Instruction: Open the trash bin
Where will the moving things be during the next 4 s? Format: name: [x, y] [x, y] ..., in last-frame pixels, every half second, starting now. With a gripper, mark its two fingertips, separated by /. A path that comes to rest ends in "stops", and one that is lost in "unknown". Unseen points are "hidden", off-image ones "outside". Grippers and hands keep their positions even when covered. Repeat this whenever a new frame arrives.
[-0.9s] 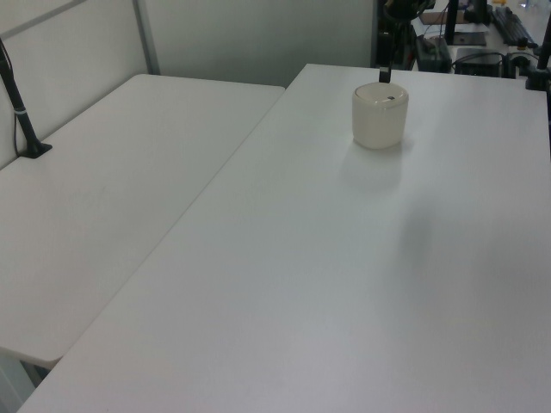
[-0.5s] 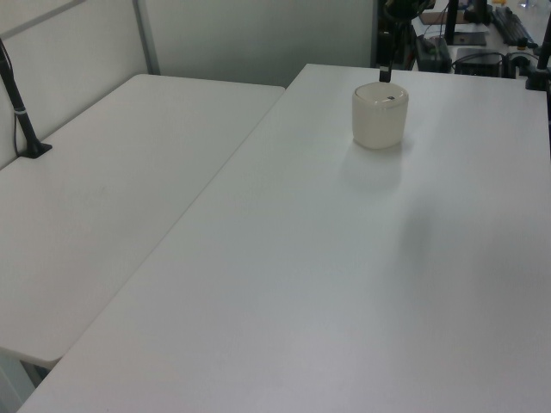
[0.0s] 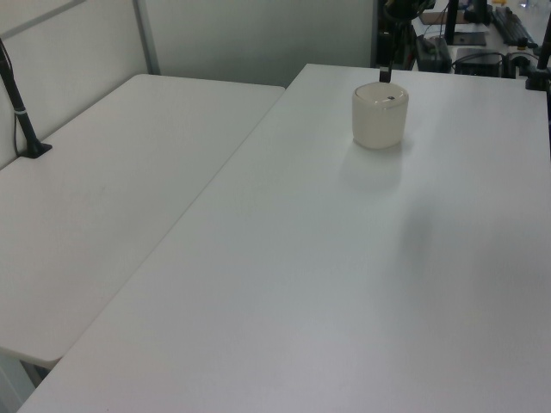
cream trash bin lid: [381, 92] [381, 92] [381, 92] [381, 92] [381, 92] [381, 93] [381, 91] [370, 70] [370, 70]
gripper: [397, 64]/[385, 81] [394, 76]/[388, 84] [390, 90]/[390, 90] [388, 77]/[387, 78] [387, 85]/[386, 86] [383, 99]/[382, 99] [383, 92]/[382, 93] [385, 82]/[383, 83] [381, 88]/[380, 90]

